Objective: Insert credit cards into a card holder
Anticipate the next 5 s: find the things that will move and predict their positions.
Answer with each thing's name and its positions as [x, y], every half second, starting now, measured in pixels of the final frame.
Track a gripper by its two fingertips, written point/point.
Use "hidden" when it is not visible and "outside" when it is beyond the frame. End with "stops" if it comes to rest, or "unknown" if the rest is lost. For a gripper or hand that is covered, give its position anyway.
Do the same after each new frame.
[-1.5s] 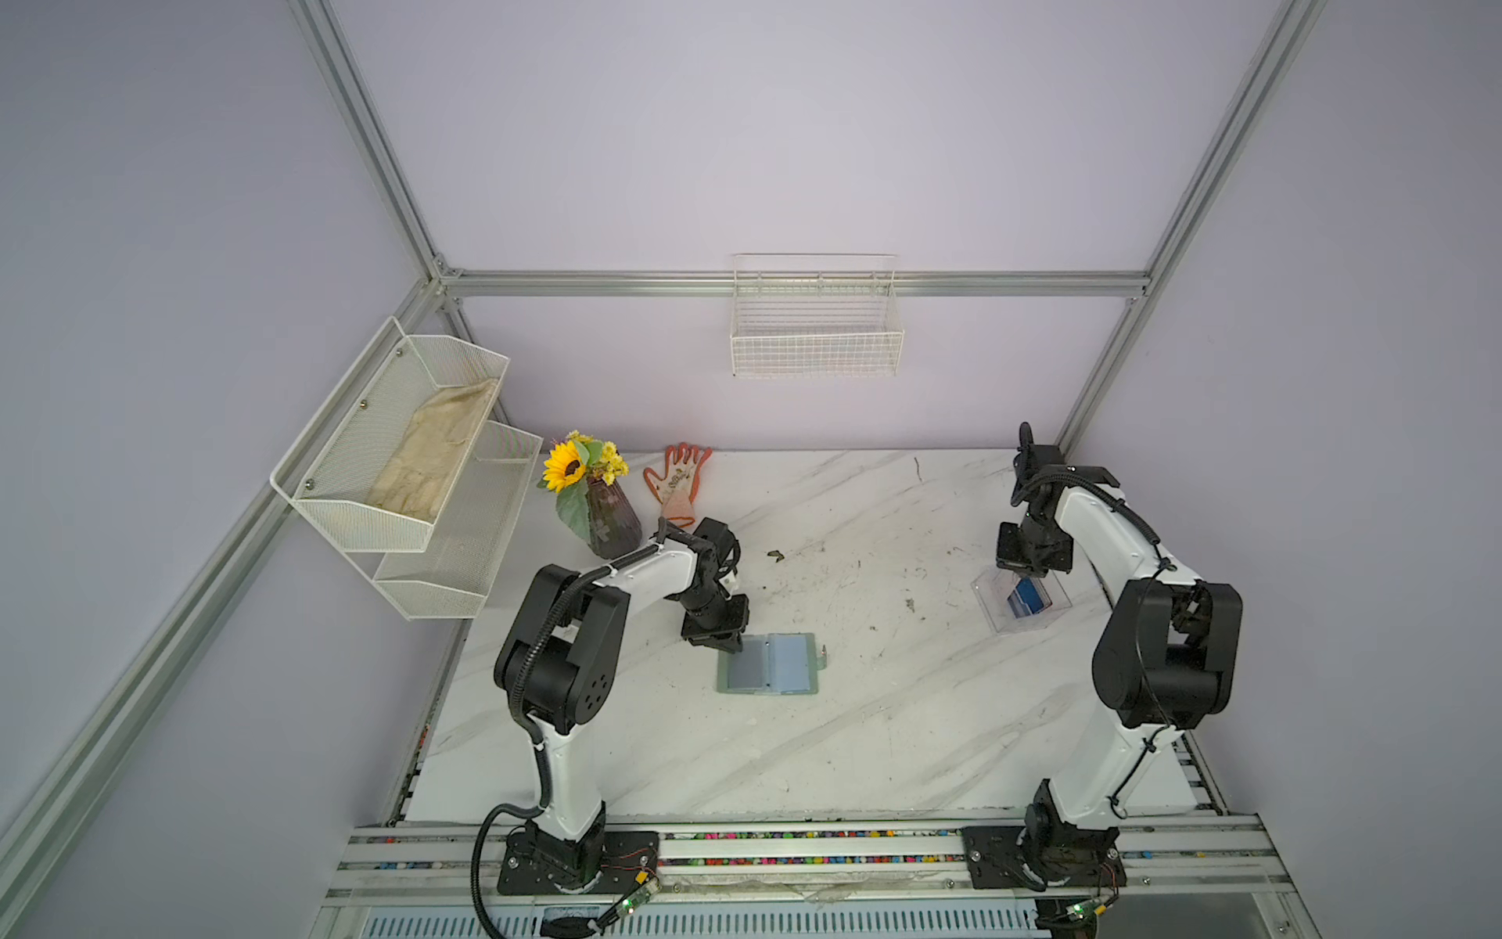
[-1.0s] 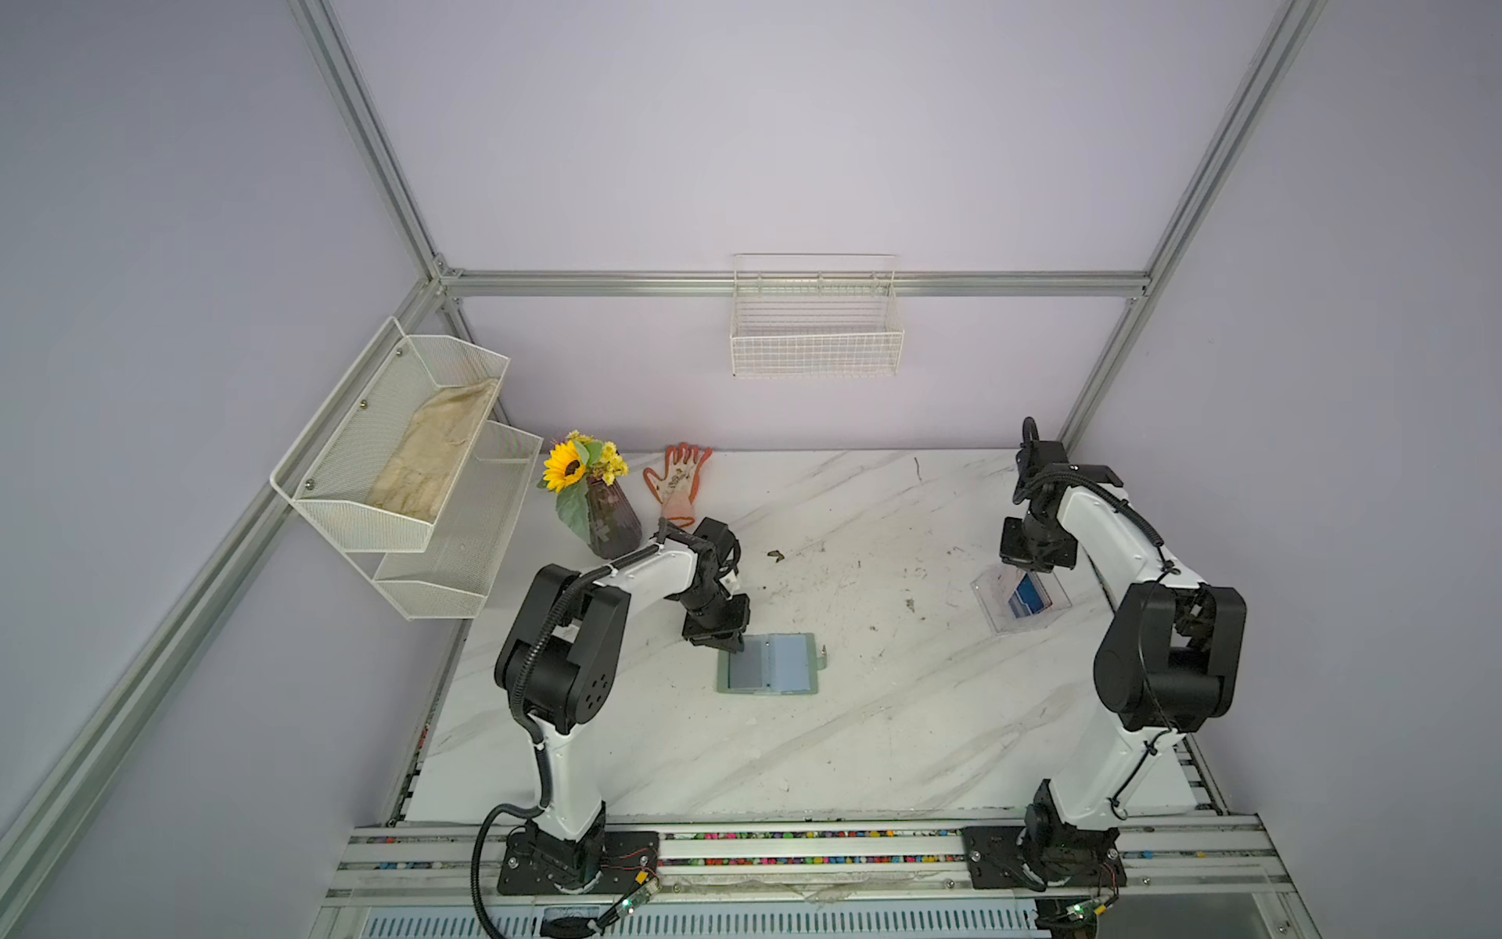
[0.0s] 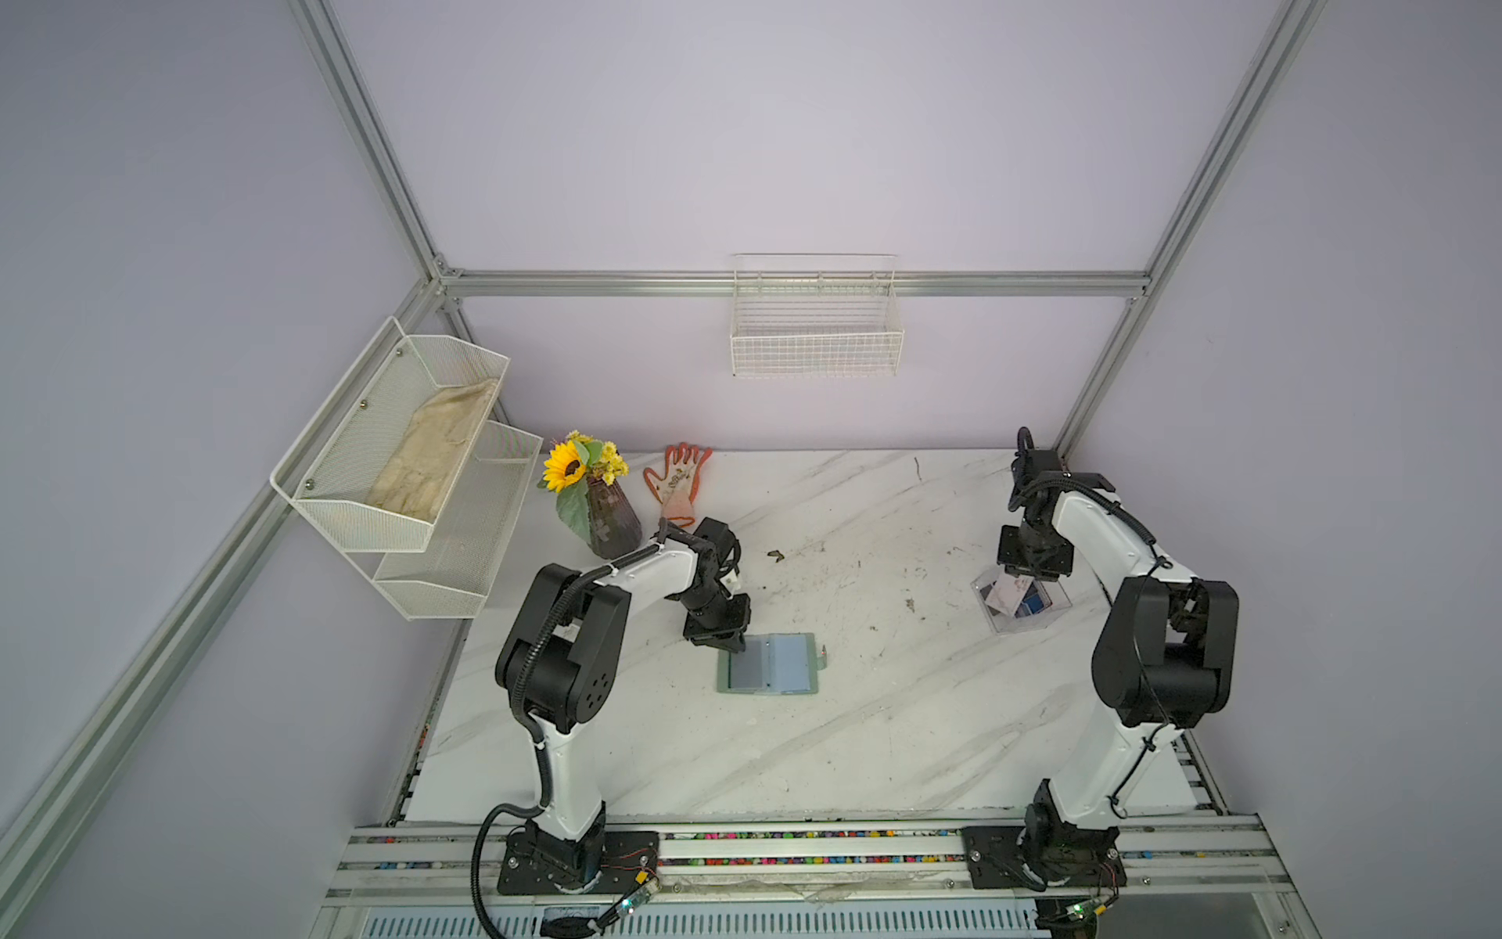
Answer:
robot's right gripper: [1019, 573]/[1037, 576] [1015, 576]/[1039, 580] [1014, 575]/[1038, 579] [1015, 573]/[1036, 577] [1019, 566]/[1028, 568] [1016, 560]/[1022, 561] [1007, 575]/[1015, 577] [1012, 571]/[1024, 574] [1007, 588]/[1020, 591] [1005, 588]/[1017, 591] [999, 586]/[1008, 588]

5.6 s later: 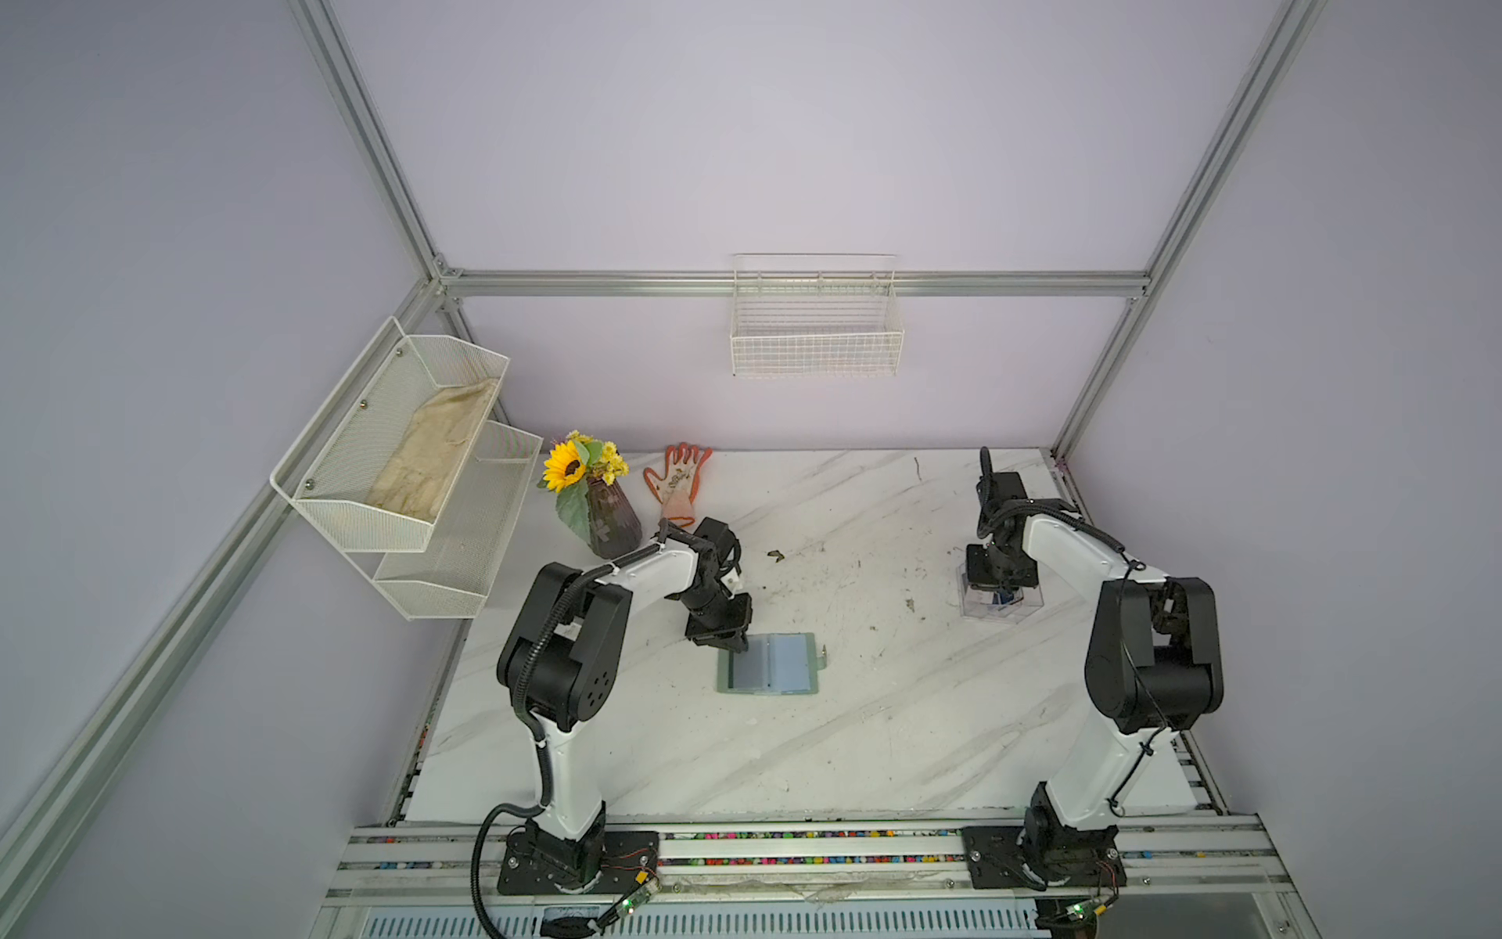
pale pink card: [981, 585] [974, 580] [974, 555] [942, 562] [850, 620] [789, 667] stops
robot's right gripper: [987, 585]/[991, 586] [980, 575]/[980, 575] [979, 571]/[979, 571] [960, 557]/[960, 557] [862, 634]/[862, 634] [798, 679]/[798, 679] stops

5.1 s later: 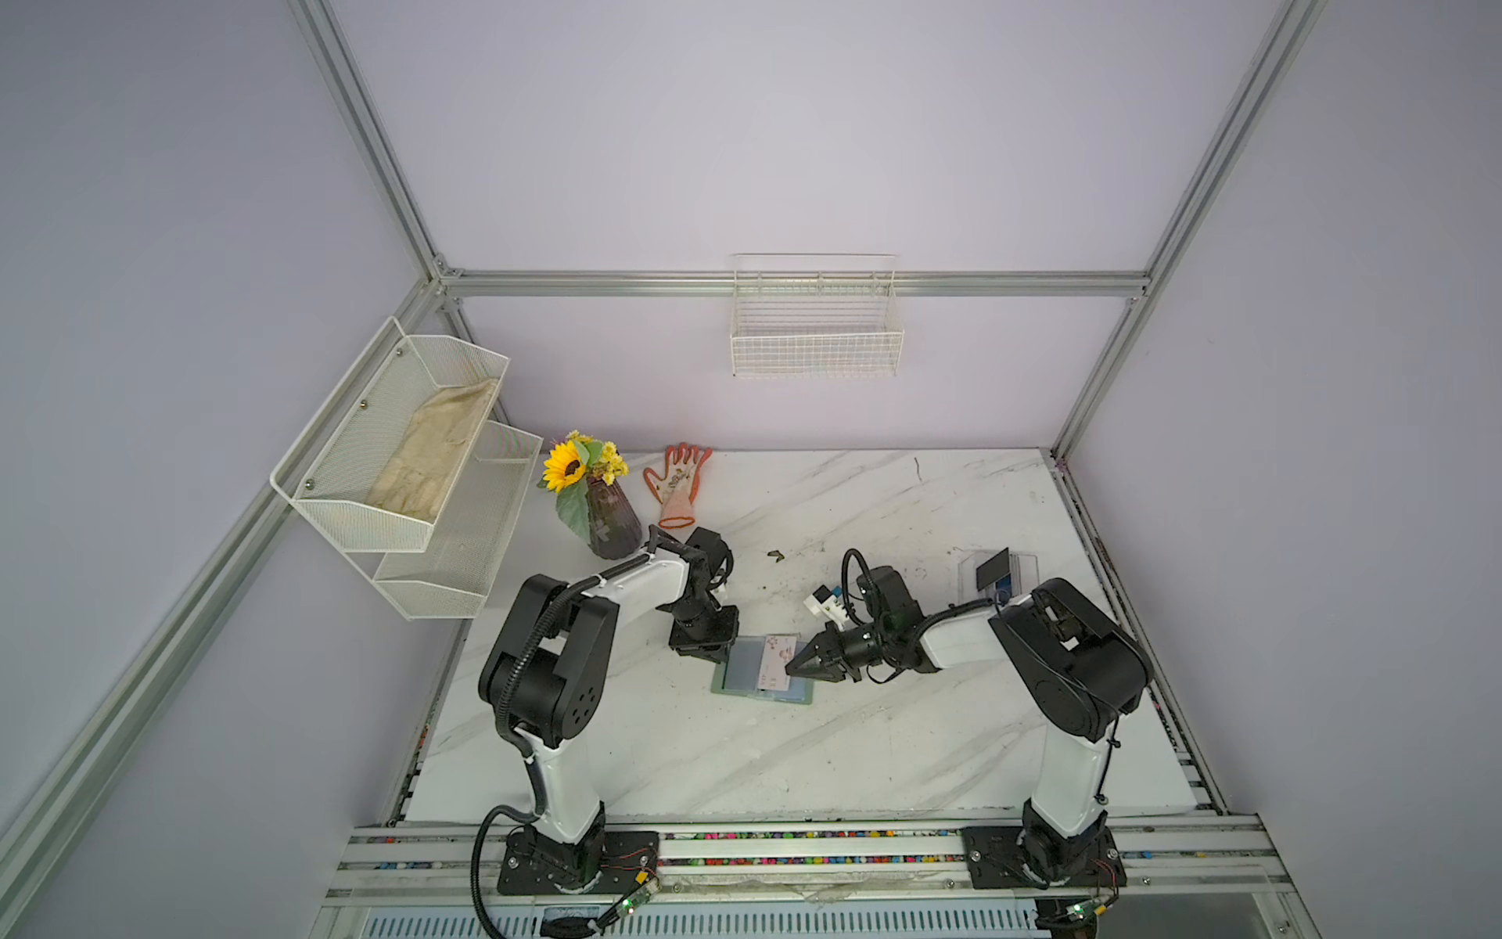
pale pink card: [777, 662] [777, 662] [779, 664] [777, 664] [775, 665] [769, 666] [763, 665] [756, 664] [744, 663] stops
robot's right gripper: [789, 671]/[789, 671] [789, 671]/[789, 671] [792, 673]/[792, 673] [791, 673]/[791, 673] [788, 674]/[788, 674] [781, 677]/[781, 677] [778, 676]/[778, 676] [768, 672]/[768, 672] [755, 670]/[755, 670] [749, 669]/[753, 670] [757, 659]/[772, 661]

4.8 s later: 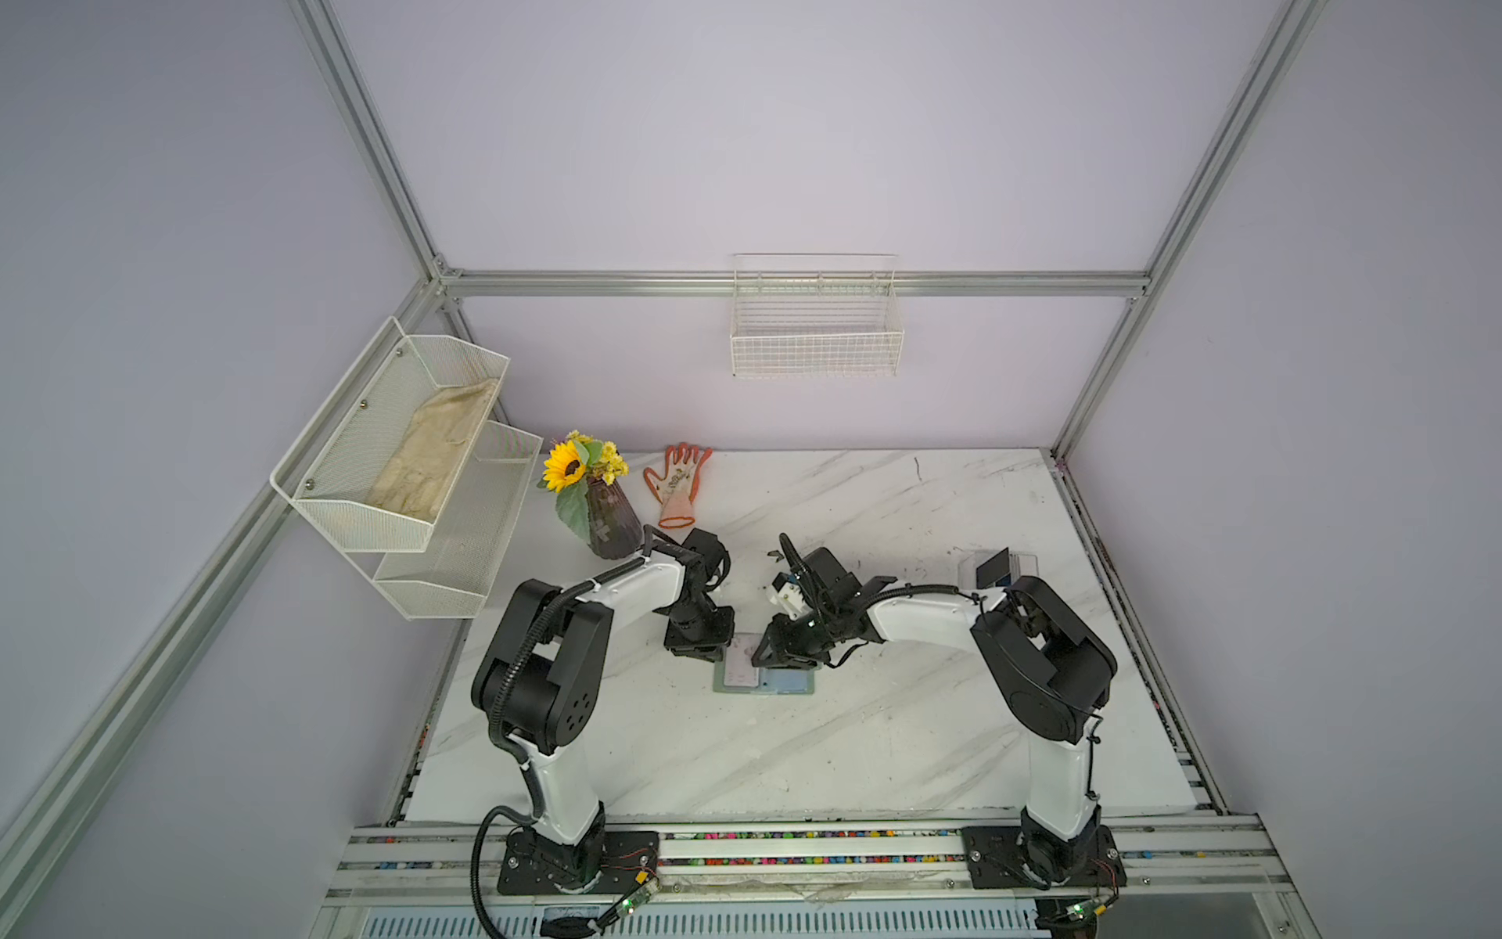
robot's right gripper: [753, 663]/[765, 665] [776, 647]/[793, 647] [780, 648]/[797, 647] [759, 653]/[776, 652] [726, 666]/[740, 666] [733, 651]/[748, 651] [769, 651]/[796, 646] [766, 671]/[793, 659] [774, 664]/[783, 660] [767, 665]/[774, 663] [755, 667]/[761, 665]

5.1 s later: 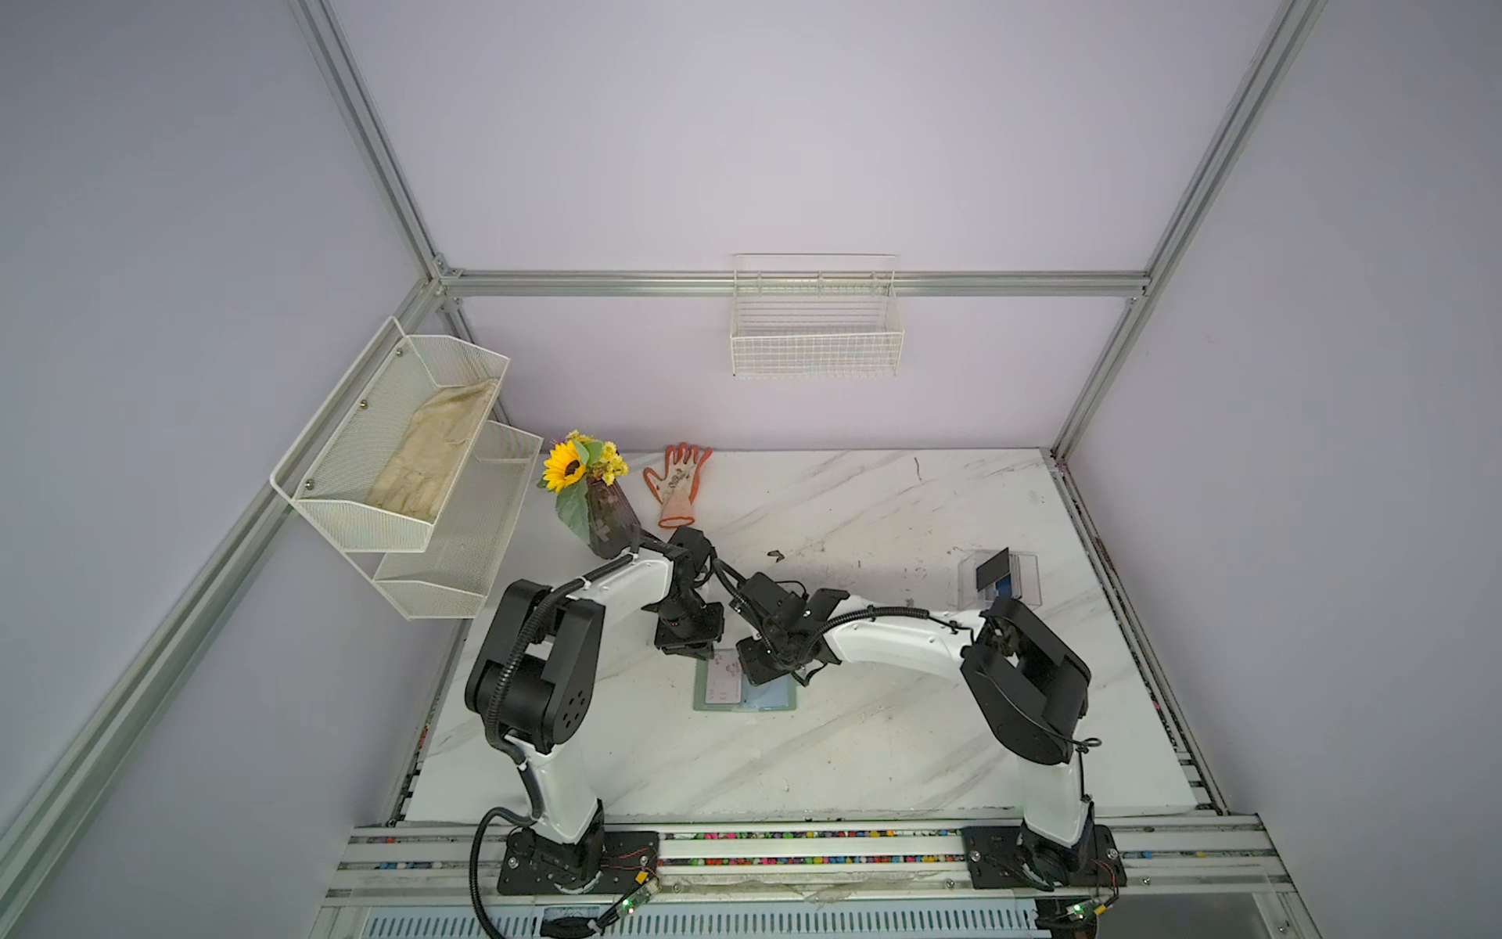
robot's right gripper: [750, 668]/[755, 666] [724, 673]/[732, 670] [701, 693]/[714, 688] [729, 676]/[745, 672] [726, 694]/[741, 691] [781, 613]/[802, 611] [961, 551]/[987, 557] [985, 587]/[1005, 594] stops

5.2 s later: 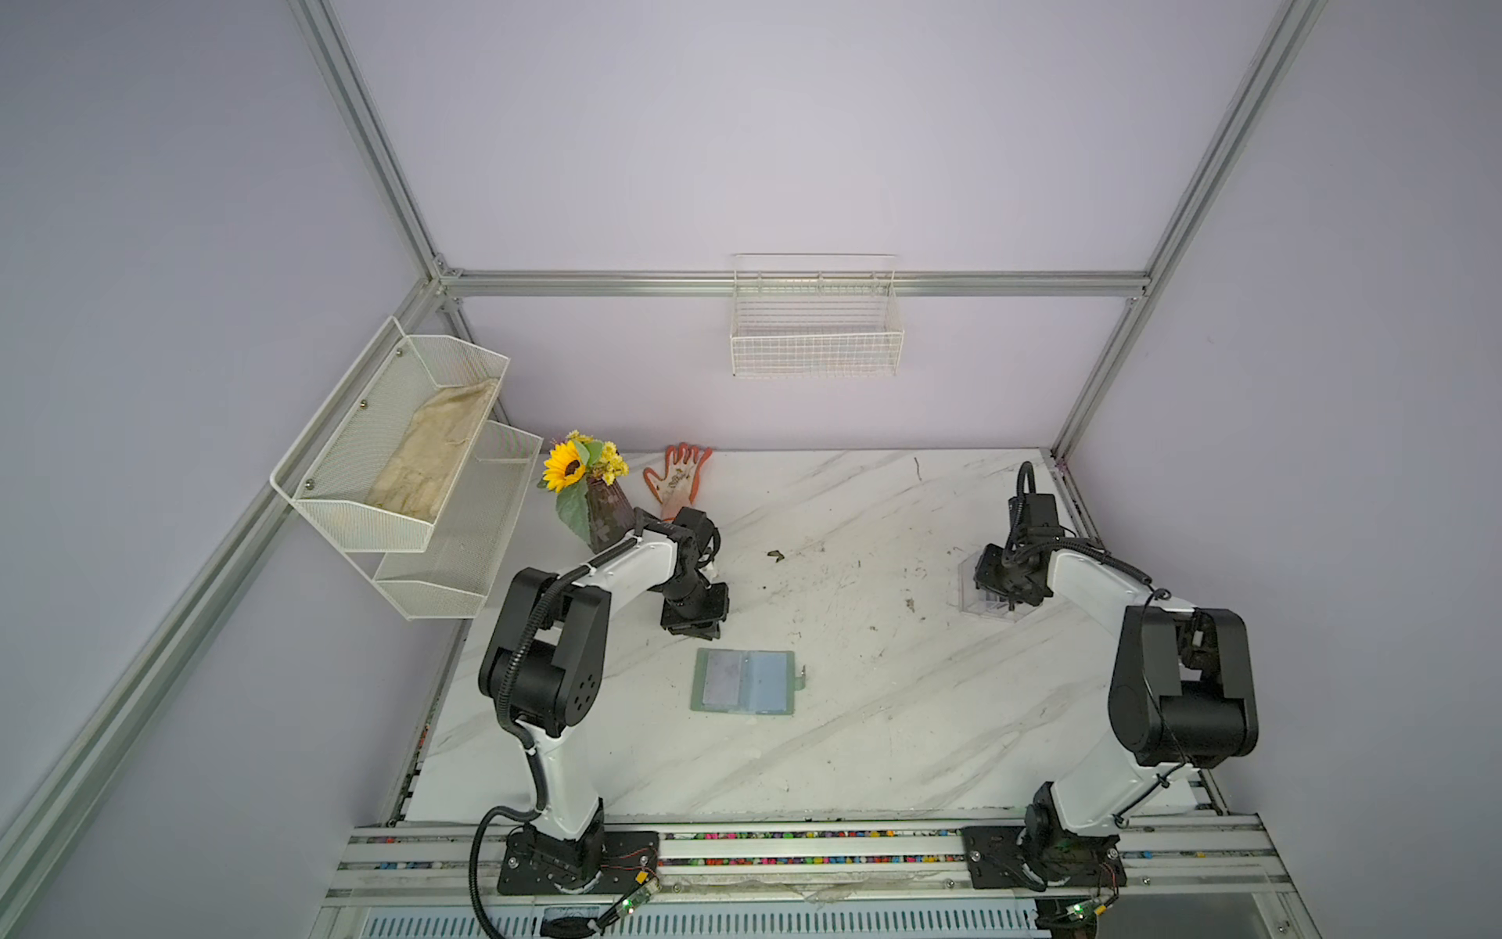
black card: [990, 568] [988, 563] [990, 554] [929, 580] [843, 623] [782, 658] [767, 676] [760, 680] stops
robot's left gripper: [714, 636]/[719, 635] [714, 639]/[719, 639] [714, 639]/[719, 638] [714, 639]/[719, 638] [713, 644]/[718, 644] [711, 649]/[715, 648] [707, 638]/[711, 638] [699, 650]/[704, 649] [697, 668]/[701, 667] stops
robot's right gripper: [988, 579]/[999, 584] [990, 574]/[994, 576] [992, 562]/[992, 562] [975, 537]/[975, 537] [835, 605]/[835, 605] [795, 680]/[795, 680] [784, 679]/[784, 679] [780, 690]/[780, 690] [774, 689]/[774, 689] stops

